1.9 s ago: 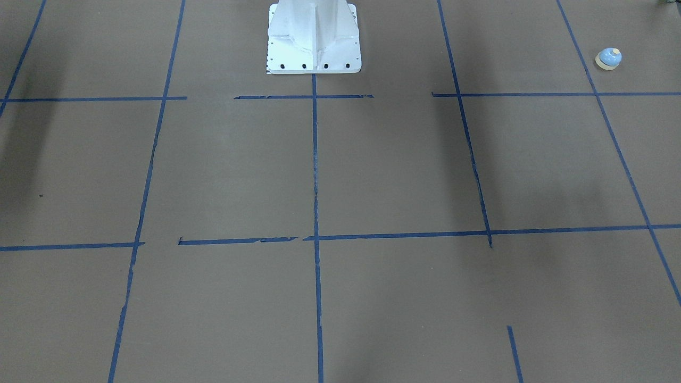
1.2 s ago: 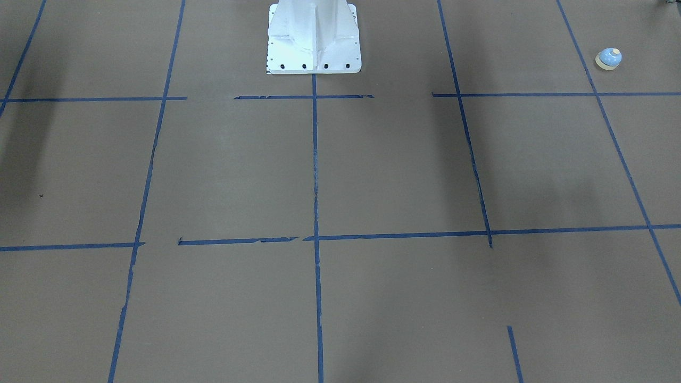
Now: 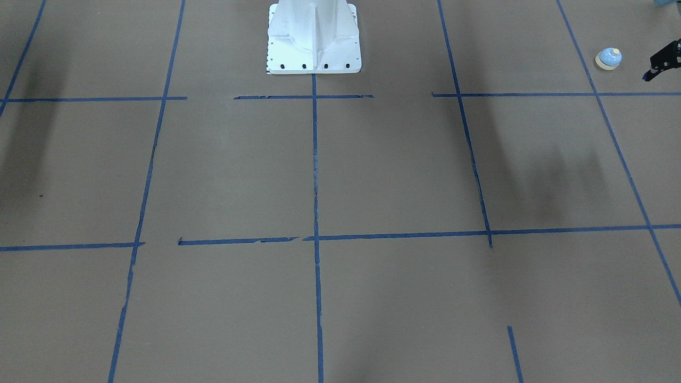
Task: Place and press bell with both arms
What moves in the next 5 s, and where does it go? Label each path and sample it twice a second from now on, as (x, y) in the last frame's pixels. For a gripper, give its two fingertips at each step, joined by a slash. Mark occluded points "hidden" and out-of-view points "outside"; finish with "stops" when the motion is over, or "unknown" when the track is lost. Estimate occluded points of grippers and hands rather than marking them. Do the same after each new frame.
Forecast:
small blue bell with cream base: (609, 59) (609, 59) (609, 59) (609, 59) (609, 59) (609, 59) (609, 59) (609, 59) (608, 59) (580, 64) (549, 73)
robot's left gripper: (678, 83)/(642, 79) (649, 83)/(617, 81) (646, 63)/(615, 63) (648, 56)/(618, 55) (639, 55)/(609, 53) (622, 63)/(592, 59) (623, 61)/(594, 58) (626, 60)/(596, 57) (622, 60)/(595, 57) (610, 61)/(590, 58) (554, 72)/(537, 66)

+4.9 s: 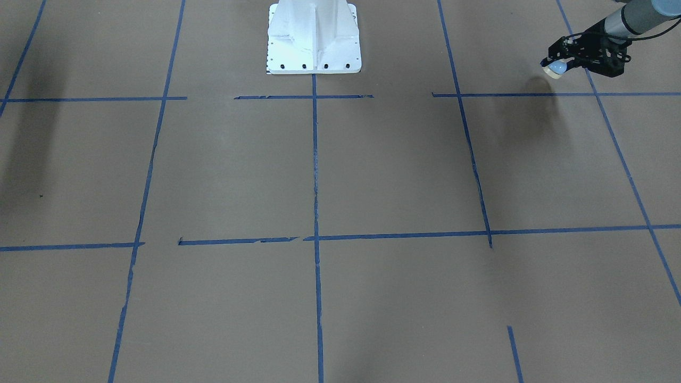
small blue bell with cream base: (555, 68) (499, 108) (437, 144) (365, 175) (322, 194) (317, 198) stops
robot's left gripper: (560, 70)/(542, 65) (512, 97)/(496, 91) (440, 146)/(418, 143) (357, 176)/(331, 177) (334, 189)/(308, 192) (330, 188)/(303, 192) (332, 188)/(295, 192) (362, 180)/(322, 182) (464, 154)/(424, 152) (565, 140)/(523, 135) (592, 126)/(551, 122)
robot's right gripper: outside outside outside outside outside outside outside outside (91, 139)/(44, 146) (238, 151)/(195, 153) (297, 173)/(283, 173)

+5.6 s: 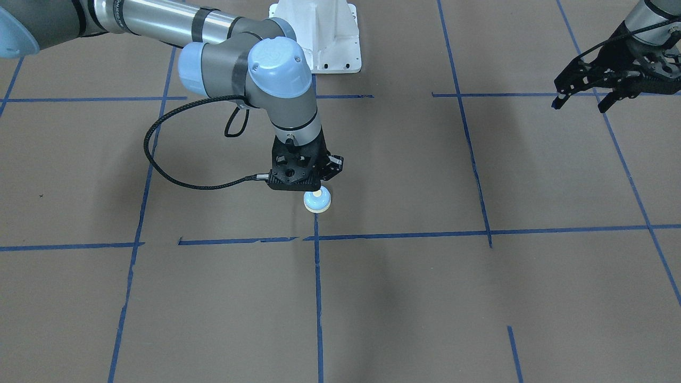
robot's left gripper: (599, 107)/(558, 104) (600, 102)/(558, 98) (599, 101)/(558, 96) (599, 99)/(557, 95) (599, 98)/(557, 94) (599, 97)/(557, 92) (599, 94)/(557, 90) (600, 94)/(558, 90) (611, 91)/(569, 85) (651, 84)/(607, 77) outside/(659, 76)
robot's right gripper: (320, 193)/(320, 193) (318, 197)/(318, 197) (317, 196)/(317, 196) (318, 196)/(318, 196) (316, 197)/(316, 197) (315, 196)/(315, 196) (307, 190)/(307, 190) (226, 173)/(226, 173) (91, 166)/(91, 166) outside outside

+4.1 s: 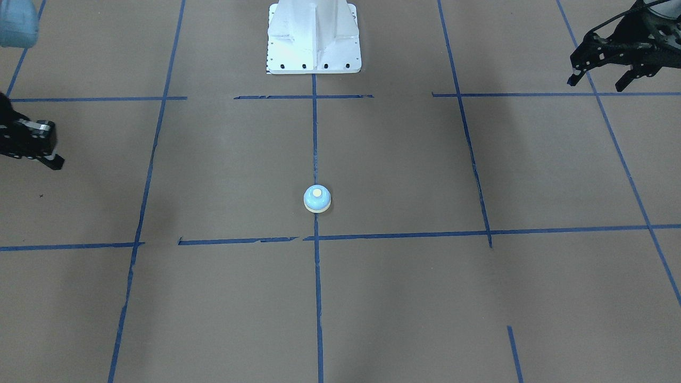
robot's left gripper: (617, 89)/(575, 84) (665, 83)/(622, 75) outside/(663, 77) outside/(667, 69) outside/(670, 59) outside/(670, 60) stops
robot's right gripper: (60, 165)/(60, 165) outside outside outside outside stops

